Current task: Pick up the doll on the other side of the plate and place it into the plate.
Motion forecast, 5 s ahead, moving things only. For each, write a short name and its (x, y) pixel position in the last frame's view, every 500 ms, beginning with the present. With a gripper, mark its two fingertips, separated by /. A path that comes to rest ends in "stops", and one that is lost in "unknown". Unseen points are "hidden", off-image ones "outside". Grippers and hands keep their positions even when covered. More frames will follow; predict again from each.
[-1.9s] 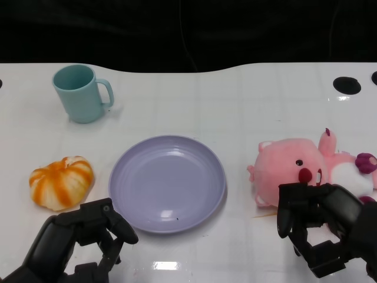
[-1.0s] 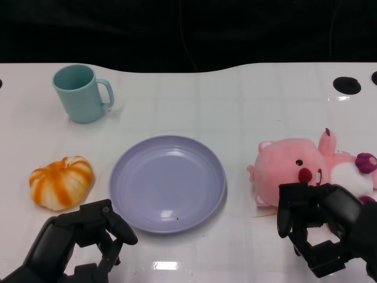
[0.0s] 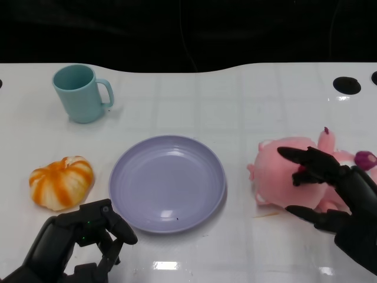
pink plush doll: (315, 175) (315, 175) (315, 175) (315, 175) (315, 175) (316, 174) (315, 168) (313, 164) (311, 161) (312, 159) (313, 150)
left gripper: (118, 263)/(135, 242) (118, 263)/(135, 242) (118, 263)/(136, 242) (119, 263)/(137, 243) (119, 264)/(138, 243) (120, 264)/(138, 244) (121, 264)/(139, 244) (122, 265)/(140, 245) stops
right gripper: (286, 208)/(278, 150) (304, 200)/(309, 126) (316, 206)/(315, 133) (319, 200)/(320, 134) (322, 194)/(325, 134) (322, 187)/(322, 142) (321, 182)/(319, 140) (318, 179)/(318, 138) (315, 176)/(318, 137) (314, 173)/(320, 133) (315, 165)/(324, 124)

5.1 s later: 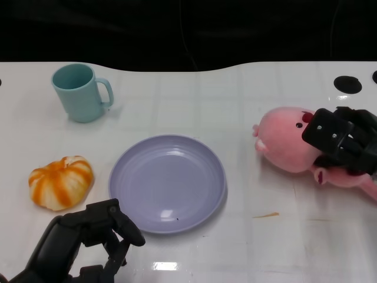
pink plush doll: (313, 148) (307, 129) (266, 130) (217, 127) (184, 133) (177, 151) (172, 165) (176, 164) stops
left gripper: (124, 264)/(143, 244) (125, 265)/(144, 245) (127, 265)/(146, 244) (129, 265)/(148, 244) (131, 265)/(150, 244) (132, 264)/(151, 244) (133, 264)/(152, 244) (133, 264)/(152, 244) (133, 263)/(152, 243) (134, 261)/(153, 241) (133, 260)/(153, 240)
right gripper: (315, 163)/(325, 122) (310, 149)/(323, 107) (277, 152)/(277, 105) (231, 149)/(227, 101) (198, 149)/(190, 102) (184, 153)/(173, 110) (175, 156)/(161, 114) (186, 152)/(168, 103) (214, 156)/(192, 106) (250, 178)/(234, 154) (287, 221)/(268, 205)

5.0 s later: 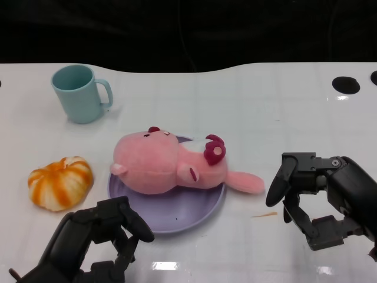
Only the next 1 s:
left gripper: (133, 260)/(153, 240) (126, 259)/(145, 239) (124, 262)/(143, 241)
right gripper: (287, 221)/(268, 205) (299, 245)/(278, 224) (305, 254)/(289, 235)

